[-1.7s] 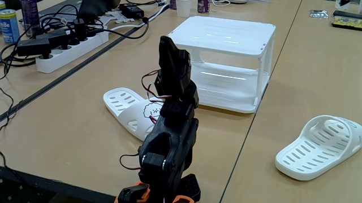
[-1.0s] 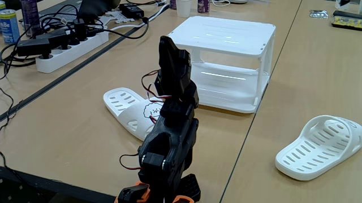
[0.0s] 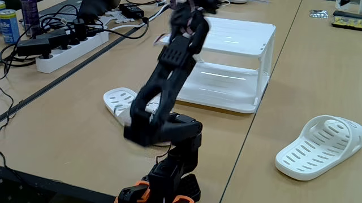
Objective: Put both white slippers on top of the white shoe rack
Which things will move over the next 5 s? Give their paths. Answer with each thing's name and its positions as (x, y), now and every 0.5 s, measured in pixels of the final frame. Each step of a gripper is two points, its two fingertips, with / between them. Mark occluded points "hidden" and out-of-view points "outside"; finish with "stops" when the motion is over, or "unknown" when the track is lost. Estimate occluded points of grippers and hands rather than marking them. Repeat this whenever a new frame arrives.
white slipper with dog drawing: (141, 116) (141, 116) (141, 116) (141, 116) (135, 115) (122, 113) stops
gripper: outside (274, 58)/(274, 59) (221, 96)/(221, 97) (199, 119)/(199, 119) (169, 121)/(169, 122) (155, 116)/(155, 116) (156, 110)/(156, 114) (128, 113)/(129, 119) (118, 104)/(119, 111) (117, 103)/(118, 111) (127, 117)/(128, 125)

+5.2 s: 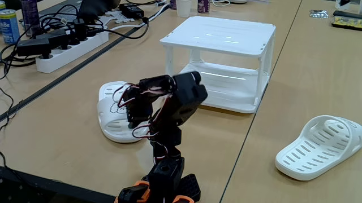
white slipper with dog drawing: (122, 112) (119, 108) (118, 91) (104, 36) (155, 6) (179, 5) (196, 9) (199, 12) (193, 16) (192, 22) (191, 24)
gripper: (128, 115)/(129, 123) (118, 96)/(118, 109) (119, 90)/(119, 91) (106, 30)/(106, 32) outside outside (194, 1)/(193, 2) (190, 1)/(190, 2) (188, 4)/(188, 6) (188, 8)/(185, 20) (188, 16)/(185, 29)

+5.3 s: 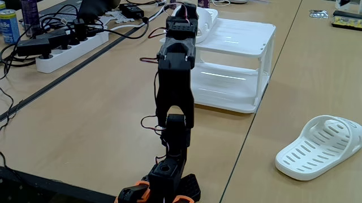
white slipper with dog drawing: (322, 147) (322, 147) (322, 147) (322, 147) (323, 145) (323, 140) (324, 136) (324, 136) (324, 136) (323, 133) (317, 127)
gripper: (188, 11)/(184, 25) (282, 33)/(277, 46) (342, 94)/(334, 105) outside (347, 169)/(346, 170) (318, 162)/(318, 162) (287, 130)/(287, 131) (310, 84)/(310, 85) outside outside (333, 134)/(333, 134)

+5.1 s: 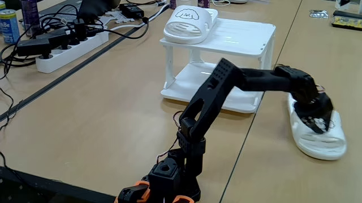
white slipper with dog drawing: (316, 125) (314, 124) (312, 122) (311, 121) (311, 121) (311, 121) (311, 121) (309, 120) (308, 118) (311, 115) (318, 72)
gripper: (323, 132)/(323, 132) (274, 120)/(274, 120) (290, 109)/(288, 110) (295, 114)/(293, 117) (295, 112)/(289, 120) (300, 111)/(293, 120) (308, 115)/(302, 123) (313, 111)/(307, 119) (301, 112)/(295, 120) (302, 111)/(301, 112) (315, 67)/(314, 68)

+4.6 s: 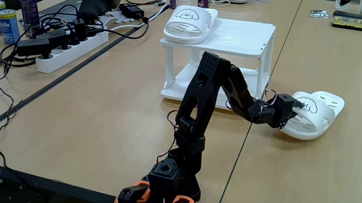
white slipper with dog drawing: (311, 114) (320, 61) (302, 19) (266, 10) (250, 13) (240, 17) (236, 21) (239, 24) (238, 29) (233, 30) (230, 30)
gripper: (303, 107)/(302, 108) (319, 56)/(319, 57) (293, 5)/(293, 6) outside (249, 11)/(248, 12) (235, 10)/(234, 11) (234, 12)/(233, 13) (239, 17)/(238, 18) (239, 16)/(236, 26) (226, 15)/(223, 25) (219, 14)/(216, 24)

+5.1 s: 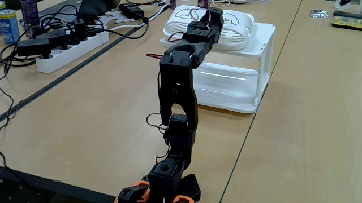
gripper: (219, 14)/(216, 25) (222, 15)/(219, 26) (227, 22)/(224, 33) (226, 25)/(222, 36) (226, 30)/(222, 41) (227, 28)/(223, 39) (223, 32)/(220, 43) (219, 33)/(218, 34) (207, 7)/(207, 7) (176, 16)/(176, 15) (165, 36)/(165, 35)

